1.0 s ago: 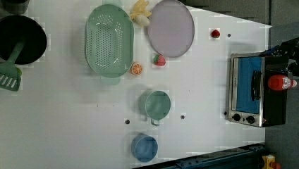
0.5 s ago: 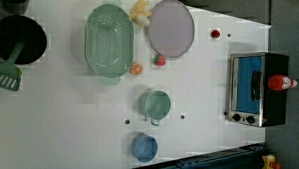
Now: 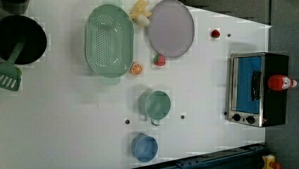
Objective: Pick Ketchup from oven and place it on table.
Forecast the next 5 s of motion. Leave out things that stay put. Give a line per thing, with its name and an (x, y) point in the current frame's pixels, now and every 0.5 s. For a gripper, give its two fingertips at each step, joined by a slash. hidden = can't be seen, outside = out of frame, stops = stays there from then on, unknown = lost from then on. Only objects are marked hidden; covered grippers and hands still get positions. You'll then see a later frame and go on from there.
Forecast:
red ketchup bottle: (281, 83) (281, 83) (281, 83) (282, 84) (282, 85) (287, 83) hidden hidden (293, 55) (237, 64) (211, 80)
black robot gripper: outside outside outside outside (278, 73)/(279, 96) (281, 73)/(284, 93) outside outside (278, 57)/(288, 60) (220, 74)/(229, 75) (198, 88)/(205, 89)

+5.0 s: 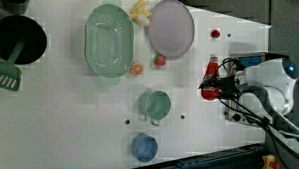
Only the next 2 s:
red ketchup bottle: (211, 80) (204, 84) (196, 87) stops
black robot gripper: (198, 88)/(206, 89) (195, 85)/(205, 90) (208, 75)/(221, 90) (255, 59)/(266, 78) (288, 46)/(296, 68)

